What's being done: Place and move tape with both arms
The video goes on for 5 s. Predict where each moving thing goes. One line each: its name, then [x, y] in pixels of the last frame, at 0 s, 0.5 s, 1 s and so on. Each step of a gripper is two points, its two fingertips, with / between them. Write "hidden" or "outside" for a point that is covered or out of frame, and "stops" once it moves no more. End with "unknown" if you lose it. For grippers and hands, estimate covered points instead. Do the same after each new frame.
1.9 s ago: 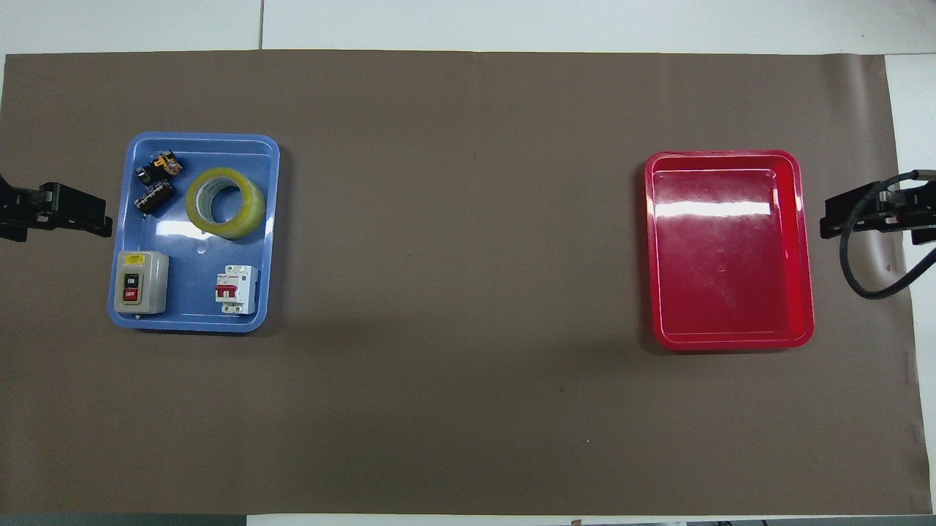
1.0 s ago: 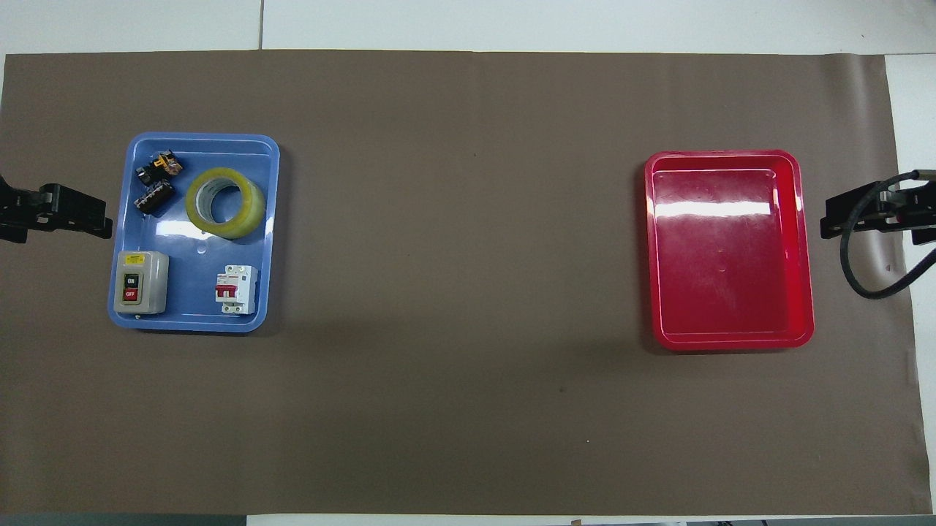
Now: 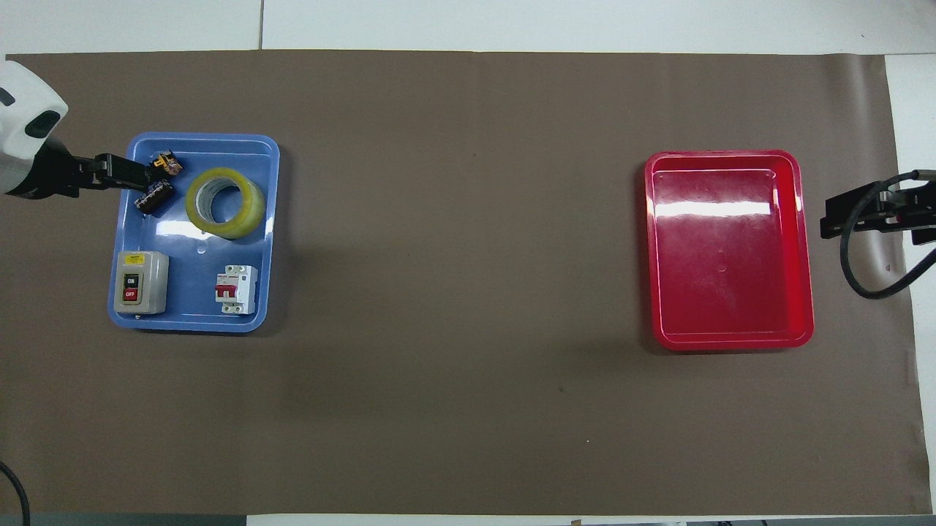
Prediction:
yellow tape roll: [225, 203] [225, 203] [224, 203] [221, 202] [239, 201] [323, 210] [421, 232] [449, 249] stops
robot's left gripper: [139, 182]/[73, 187] [185, 182]/[129, 186] [212, 196]/[161, 199] [205, 204]/[190, 206] [194, 200]/[182, 202] [305, 215]/[292, 218] [411, 237]/[399, 240] [431, 254]/[420, 257] [438, 254]/[409, 260] [426, 239]/[373, 253] [333, 201]/[276, 215]

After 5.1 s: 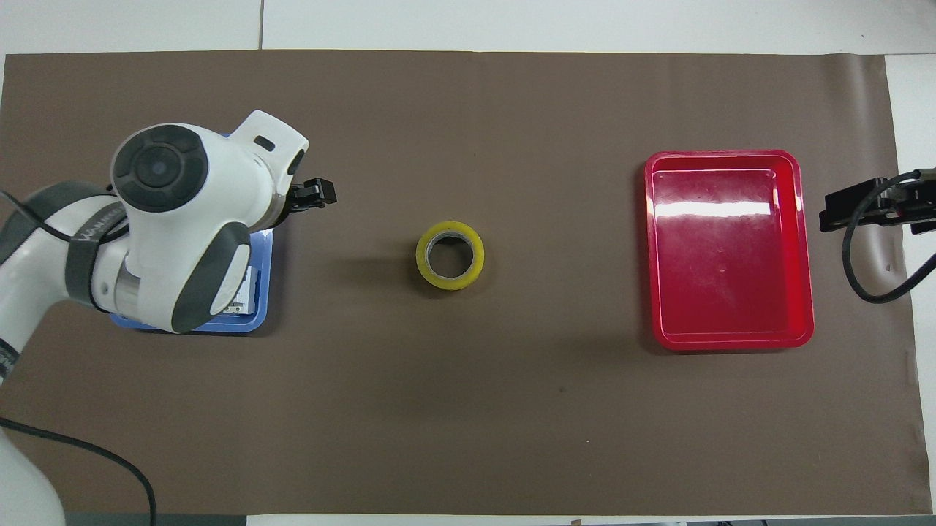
yellow tape roll: [450, 256] [450, 256] [450, 256] [450, 256] [450, 256] [451, 256] [457, 268] [481, 241] [612, 211] [709, 211] [733, 237]
robot's left gripper: [313, 196]/[254, 211] [193, 182]/[125, 193] [132, 189]/[57, 198] [115, 212]/[37, 222] [101, 217]/[23, 224] [97, 224]/[18, 230] stops
robot's right gripper: [915, 222]/[828, 221] [838, 230]/[754, 241] [587, 225]/[520, 238] [499, 231]/[446, 247] [499, 244]/[452, 263] [503, 249]/[461, 268] [488, 257]/[478, 262] [520, 229]/[508, 233] [653, 194]/[640, 199] [745, 198]/[733, 203] [765, 228]/[755, 234]

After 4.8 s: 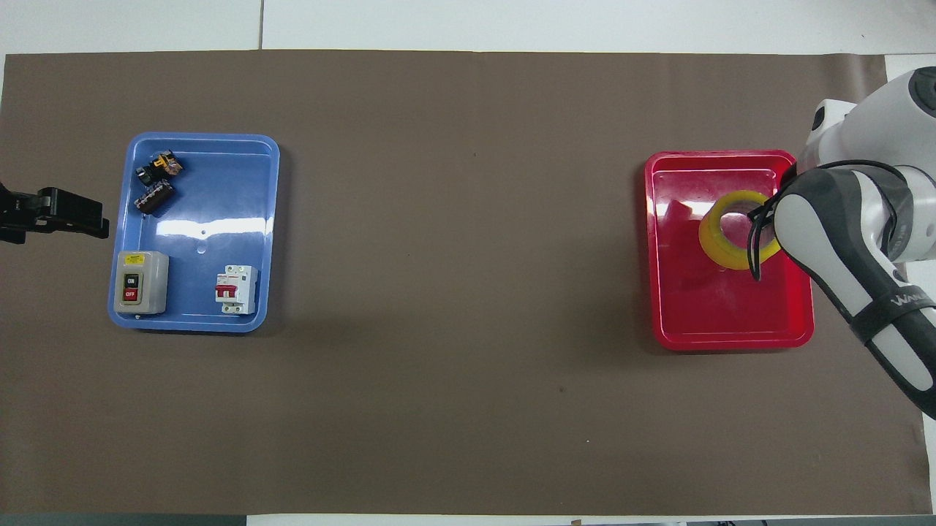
yellow tape roll: [740, 229] [723, 248] [717, 255] stops
robot's right gripper: [768, 216]/[757, 222] [748, 232]/[739, 238] [747, 232]/[727, 244] [791, 196]/[732, 210] [875, 197]/[796, 197] outside/[869, 216] outside/[873, 227] outside/[868, 235] outside/[846, 241] [923, 237]/[832, 231] [923, 233]/[832, 231]

